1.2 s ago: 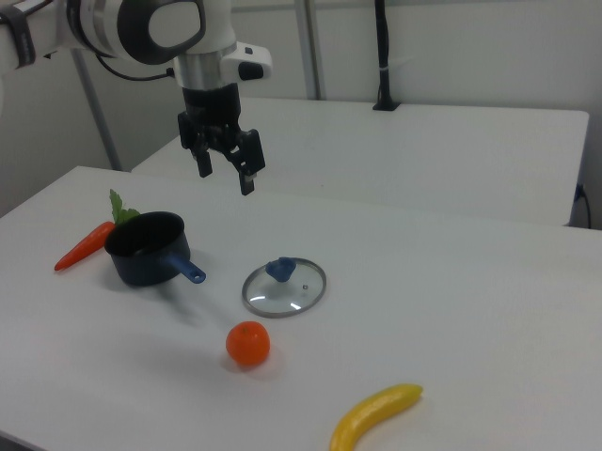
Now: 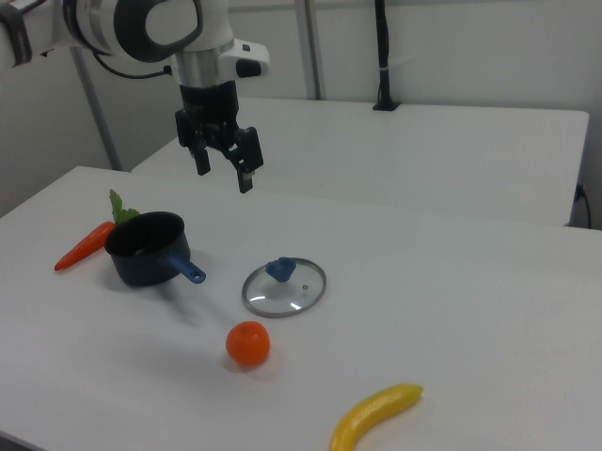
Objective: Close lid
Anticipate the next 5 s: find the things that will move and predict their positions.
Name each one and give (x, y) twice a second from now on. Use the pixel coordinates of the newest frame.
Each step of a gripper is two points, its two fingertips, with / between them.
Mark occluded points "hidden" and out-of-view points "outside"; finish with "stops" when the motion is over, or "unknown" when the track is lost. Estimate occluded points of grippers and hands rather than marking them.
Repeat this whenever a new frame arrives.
gripper: (247, 189)/(208, 173) (247, 189)/(208, 173) (244, 192)/(206, 176) (259, 194)/(223, 178) (301, 232)/(271, 212) (299, 253)/(274, 232) (295, 277)/(270, 256) (296, 277)/(272, 256) (291, 280)/(271, 261) (291, 282)/(272, 264) (289, 283)/(275, 268)

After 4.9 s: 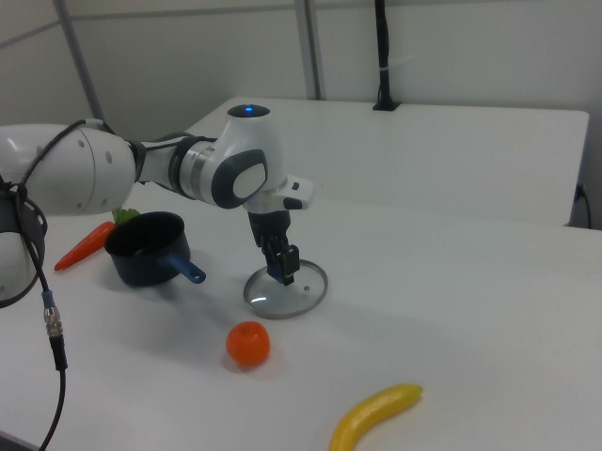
glass lid with blue knob: (286, 288) (288, 282) (275, 259) (261, 235) (212, 224) (156, 218) (151, 222) (147, 226) (143, 230) stops
gripper: (289, 283)/(274, 268) (290, 279)/(276, 266) (292, 252)/(278, 238) (276, 227)/(262, 213) (211, 212)/(198, 201) (155, 209)/(142, 199) (147, 208)/(134, 198) (142, 222)/(129, 213) (142, 224)/(129, 215) (143, 225)/(130, 215) (150, 217)/(130, 202)

